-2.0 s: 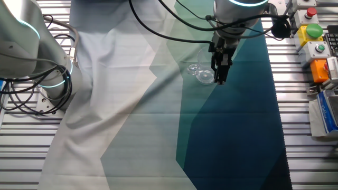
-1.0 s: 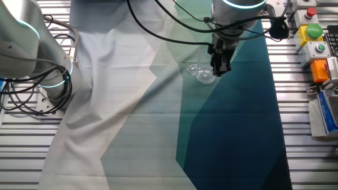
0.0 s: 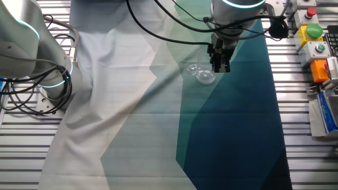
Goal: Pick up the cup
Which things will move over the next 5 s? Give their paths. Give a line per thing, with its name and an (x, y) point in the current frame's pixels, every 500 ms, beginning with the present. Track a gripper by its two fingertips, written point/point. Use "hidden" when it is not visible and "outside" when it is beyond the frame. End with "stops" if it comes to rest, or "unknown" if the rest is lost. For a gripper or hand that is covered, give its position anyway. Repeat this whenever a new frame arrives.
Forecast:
gripper: (215, 69)/(215, 69) (215, 69)/(215, 69) (217, 72)/(217, 72) (218, 72)/(218, 72) (222, 69)/(222, 71) (221, 56)/(224, 71) (218, 49)/(226, 75) (219, 48)/(227, 76) (216, 49)/(229, 75) (214, 49)/(229, 74) (210, 47)/(222, 72)

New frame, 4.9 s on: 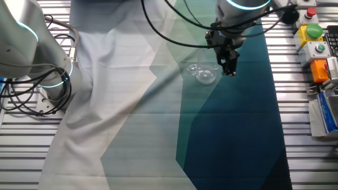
clear plastic cup with handle: (205, 66) (205, 66) (205, 66) (205, 66) (205, 66) (206, 66) (206, 65) (206, 61) (206, 59) stops
gripper: (210, 48)/(223, 73) (208, 45)/(218, 70) (205, 44)/(215, 69) (205, 47)/(215, 71) (205, 47)/(215, 72) (205, 47)/(215, 72) (206, 48)/(214, 71) (207, 42)/(215, 66) (206, 39)/(215, 63) stops

